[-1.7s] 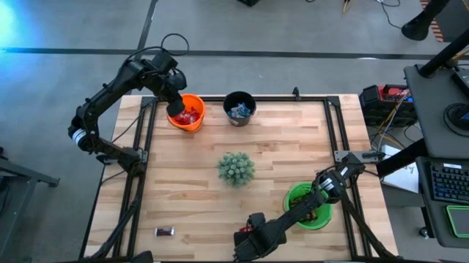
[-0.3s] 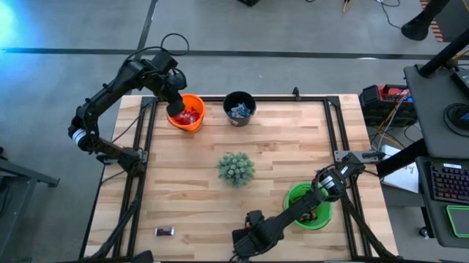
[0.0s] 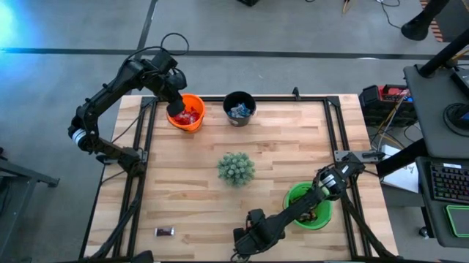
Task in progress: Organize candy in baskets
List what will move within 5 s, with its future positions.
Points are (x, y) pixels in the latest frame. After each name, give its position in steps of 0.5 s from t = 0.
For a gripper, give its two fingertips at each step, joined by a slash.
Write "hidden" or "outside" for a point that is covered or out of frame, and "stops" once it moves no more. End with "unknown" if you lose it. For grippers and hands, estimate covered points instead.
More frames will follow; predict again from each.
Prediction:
red wrapped candy: hidden hidden hidden (242, 198) (237, 158) (234, 127) (231, 109) (230, 99) (227, 93) (224, 98) (224, 97)
robot's left gripper: (183, 100)/(185, 106) (183, 100)/(185, 106) (183, 100)/(185, 106) (184, 99)/(186, 105) (185, 97)/(187, 102) (204, 94)/(204, 99) (209, 88)/(210, 92) (221, 94)/(221, 98) stops
robot's right gripper: (255, 234)/(259, 233) (257, 232)/(257, 232) (253, 230)/(253, 230) (248, 200)/(249, 200) (246, 155)/(246, 154) (245, 122)/(245, 122) (234, 99)/(234, 99) (234, 92)/(234, 92) (233, 92)/(233, 92) (230, 97)/(230, 97) (228, 96)/(228, 96)

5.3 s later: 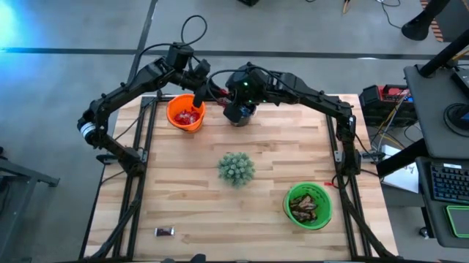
red wrapped candy: (224, 97) (223, 97) (224, 97) (200, 99) hidden (191, 113) stops
robot's left gripper: (225, 94)/(225, 96) (225, 95)/(225, 95) (223, 93)/(223, 93) (199, 96)/(199, 96) (187, 99)/(187, 99) (186, 99)/(186, 101) (179, 106)/(181, 111) (180, 124)/(181, 130) (167, 145)/(167, 151) (156, 170)/(155, 176) (153, 192)/(151, 199)
robot's right gripper: (227, 96)/(227, 96) (227, 96)/(227, 96) (226, 99)/(229, 93) (240, 105)/(243, 97) (243, 107)/(246, 99) (243, 107)/(246, 99) (243, 107)/(246, 99) (248, 109)/(251, 102) (250, 111)/(254, 104) (248, 115)/(253, 110) (246, 120)/(251, 115)

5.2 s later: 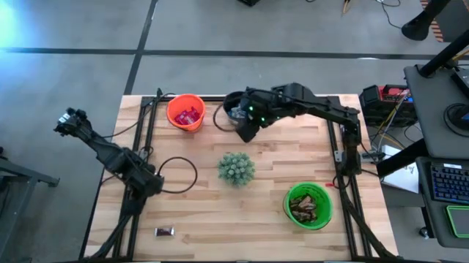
brown wrapped candy bar: (165, 232) (165, 232) (165, 232) (165, 232) (165, 232) (165, 232) (163, 231) (164, 220) (172, 195) (182, 175) (185, 173)
robot's left gripper: (147, 198)/(144, 205) (155, 192)/(153, 202) (155, 212)/(153, 222) (160, 221)/(159, 231) (164, 228)/(162, 237) (165, 227)/(163, 236) (161, 230)/(161, 231) (162, 222)/(162, 222) (173, 196)/(173, 196) (182, 176)/(182, 176) (188, 173)/(188, 173)
robot's right gripper: (246, 126)/(252, 121) (253, 143)/(259, 138) (253, 150)/(259, 146) (253, 150)/(259, 146) (253, 153)/(259, 148) (254, 161)/(260, 156) (254, 162)/(260, 157) (243, 166)/(249, 160) (224, 168)/(229, 162) (198, 176)/(203, 170) (191, 175)/(195, 170)

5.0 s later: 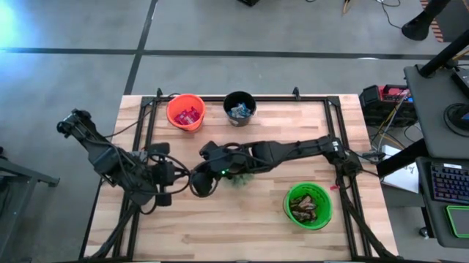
robot's left gripper: (188, 173)/(188, 173) (190, 171)/(190, 171) (191, 170)/(191, 170) (191, 166)/(191, 168) (191, 163)/(192, 173) (188, 160)/(189, 171) (187, 163)/(187, 174) (187, 165)/(186, 176) stops
robot's right gripper: (191, 175)/(195, 170) (189, 173)/(193, 168) (192, 172)/(194, 170) (193, 171)/(193, 171) (196, 172)/(196, 172) (218, 179)/(218, 179) (250, 191)/(250, 191) (264, 203)/(264, 203) (275, 219)/(275, 219) (282, 225)/(282, 225) (300, 208)/(300, 208)

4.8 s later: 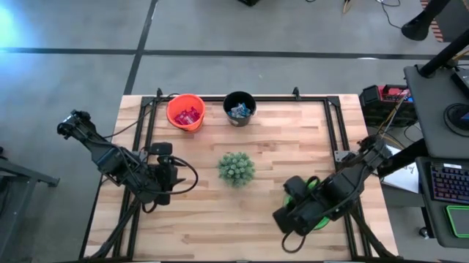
robot's left gripper: (186, 167)/(186, 178) (186, 167)/(185, 179) (186, 167)/(185, 178) (186, 166)/(186, 177) (178, 151)/(179, 162) (170, 127)/(176, 137) (165, 121)/(171, 130) (151, 110)/(157, 118) (153, 117)/(158, 124) (172, 141)/(174, 149) (172, 167)/(169, 174)
robot's right gripper: (289, 213)/(289, 213) (312, 209)/(312, 209) (313, 210)/(315, 209) (304, 204)/(311, 200) (295, 177)/(300, 173) (308, 151)/(311, 145) (325, 132)/(327, 125) (336, 115)/(338, 110) (340, 109)/(342, 104) stops

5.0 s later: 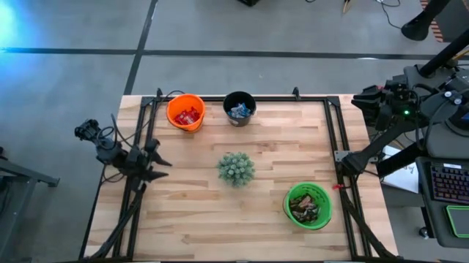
robot's left gripper: (172, 167)/(169, 174) (166, 191)/(161, 197) (168, 198)/(163, 204) stops
robot's right gripper: (340, 110)/(342, 105) (340, 109)/(342, 106) (339, 109)/(341, 106) (338, 111)/(340, 106) (334, 125)/(334, 118) (394, 146)/(386, 138) (369, 160)/(362, 154) (339, 182)/(333, 176) (319, 196)/(314, 191) (322, 207)/(317, 202) (320, 207)/(315, 202)

